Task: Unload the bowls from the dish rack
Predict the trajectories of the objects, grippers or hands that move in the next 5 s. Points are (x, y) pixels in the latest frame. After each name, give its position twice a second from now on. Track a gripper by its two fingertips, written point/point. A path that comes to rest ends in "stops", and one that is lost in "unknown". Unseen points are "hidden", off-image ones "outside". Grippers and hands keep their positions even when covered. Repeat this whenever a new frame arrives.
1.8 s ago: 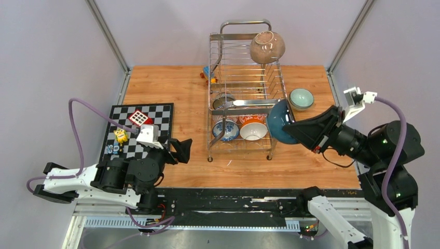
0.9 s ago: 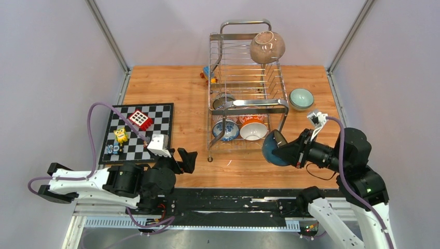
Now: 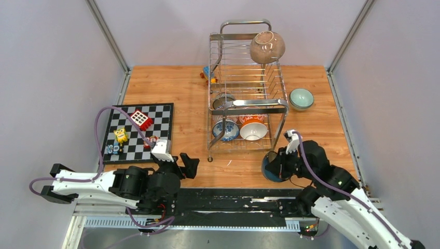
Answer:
dark blue bowl: (274, 167) (261, 170) (249, 173) (236, 180) (229, 183) (228, 189) (228, 190) (229, 189) (229, 189) (228, 189) (223, 187)
robot's left gripper: (179, 156)/(198, 158) (175, 158)/(194, 159) (173, 158)/(192, 160) (173, 156)/(188, 159) (195, 166)/(213, 178) (202, 168)/(220, 182) (211, 175)/(223, 185) (212, 173)/(222, 180) (214, 174)/(219, 178) (218, 178)/(218, 178) (213, 177)/(213, 178)
robot's right gripper: (266, 166)/(267, 166) (255, 172)/(256, 171) (239, 180)/(239, 179) (228, 196)/(228, 194) (225, 198)/(225, 197) (225, 206)/(225, 205) (225, 206)/(225, 205) (225, 206)/(225, 204) (225, 205)/(225, 204) (224, 205)/(224, 204) (221, 211)/(222, 198)

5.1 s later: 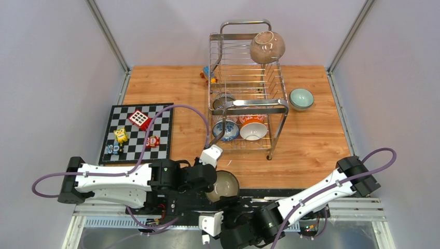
dark blue bowl: (222, 187) (216, 181) (191, 163) (178, 136) (179, 114) (176, 97) (174, 83) stops
robot's left gripper: (212, 177)/(212, 177) (204, 172)/(205, 172) (177, 156)/(178, 156) (163, 134)/(164, 134) (166, 114)/(167, 114) (165, 89)/(166, 88) (163, 89)/(164, 89) (165, 91)/(166, 91) (166, 93)/(170, 89) (160, 83)/(174, 72) (180, 88)/(196, 89)
robot's right gripper: (220, 213)/(220, 197) (216, 220)/(219, 193) (227, 215)/(233, 186) (228, 204)/(237, 180) (227, 203)/(238, 183) (226, 199)/(239, 180) (230, 194)/(244, 176) (231, 193)/(244, 176) (231, 193)/(244, 176) (234, 189)/(249, 171) (244, 179)/(260, 163)

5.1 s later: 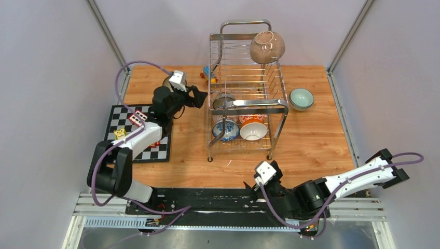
robot's left gripper: (193, 88)/(207, 93) (207, 88)/(217, 94) (212, 91)/(220, 98) (209, 91)/(218, 99) (179, 86)/(194, 89) (170, 101)/(185, 101) (163, 115)/(179, 112) (165, 125)/(182, 120) (170, 131)/(187, 125) (169, 133)/(186, 127) (169, 135)/(186, 129)
robot's right gripper: (244, 180)/(260, 164) (242, 187)/(257, 171) (244, 187)/(258, 172) (245, 186)/(260, 171) (236, 179)/(250, 156) (260, 88)/(287, 67) (277, 38)/(298, 44) (317, 35)/(314, 49) (307, 37)/(298, 48) (293, 43)/(285, 52) (287, 45)/(280, 51)

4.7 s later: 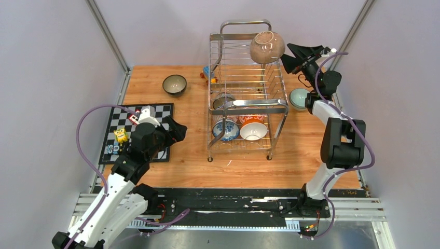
glossy brown bowl: (267, 47) (267, 47) (267, 47) (266, 46) (265, 44) (264, 43) (263, 39) (263, 31) (263, 22) (259, 46) (256, 80)
robot's left gripper: (169, 133)/(185, 127) (170, 137)/(187, 131) (171, 137)/(187, 131) (171, 137)/(187, 131) (171, 137)/(187, 131) (171, 137)/(187, 131) (170, 137)/(186, 131) (167, 137)/(183, 130) (164, 126)/(180, 117) (149, 126)/(164, 115) (154, 129)/(169, 119)
robot's right gripper: (288, 44)/(280, 53) (286, 42)/(279, 48) (282, 40)/(276, 45) (279, 39)/(275, 42) (274, 36)/(272, 38) (271, 35)/(270, 36) (268, 30)/(267, 31) (269, 15)/(268, 16) (268, 10)/(267, 11) (251, 28)/(251, 28) (256, 85)/(257, 83)

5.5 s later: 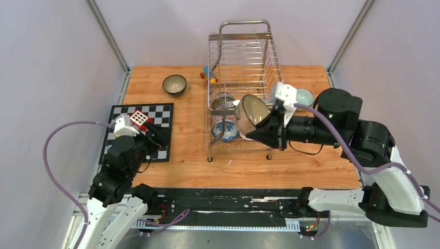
glossy brown bowl: (252, 117) (240, 146) (232, 169) (234, 176) (236, 183) (230, 189) (220, 194) (214, 203) stops
robot's left gripper: (154, 136)/(170, 127) (157, 139)/(173, 131) (159, 146)/(175, 138) (164, 148)/(179, 139) (175, 156)/(192, 153) (190, 168)/(207, 176) (189, 170)/(206, 181) (191, 174)/(206, 188) (197, 183)/(205, 195) (202, 187)/(207, 194) (203, 189)/(207, 195)
robot's right gripper: (247, 134)/(248, 131) (238, 170)/(238, 167) (229, 188)/(229, 186) (236, 194)/(236, 192) (237, 198)/(237, 196) (229, 205)/(228, 203) (223, 209)/(222, 207) (221, 217)/(220, 215) stops

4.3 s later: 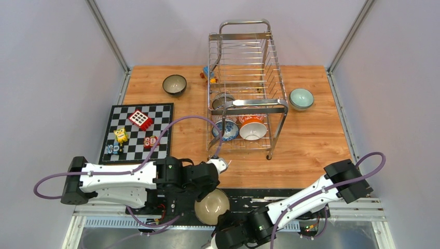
glossy brown bowl: (212, 206) (211, 206) (211, 205) (210, 203) (206, 190) (193, 160) (180, 124) (174, 90) (172, 75) stops
robot's left gripper: (199, 185)/(206, 194) (202, 189)/(207, 195) (204, 193)/(204, 193) (203, 191)/(203, 192) (197, 179)/(197, 179) (181, 154)/(181, 154) (159, 123)/(160, 123) (162, 93)/(163, 93) (162, 88)/(162, 88) (165, 81)/(165, 81) (166, 85)/(166, 84)
robot's right gripper: (220, 218)/(219, 217) (220, 218)/(219, 217) (219, 218)/(218, 216) (222, 220)/(212, 208) (220, 219)/(214, 195) (216, 207)/(223, 180) (223, 204)/(232, 181) (229, 199)/(242, 181) (230, 195)/(245, 179) (231, 192)/(246, 177) (232, 191)/(248, 176)

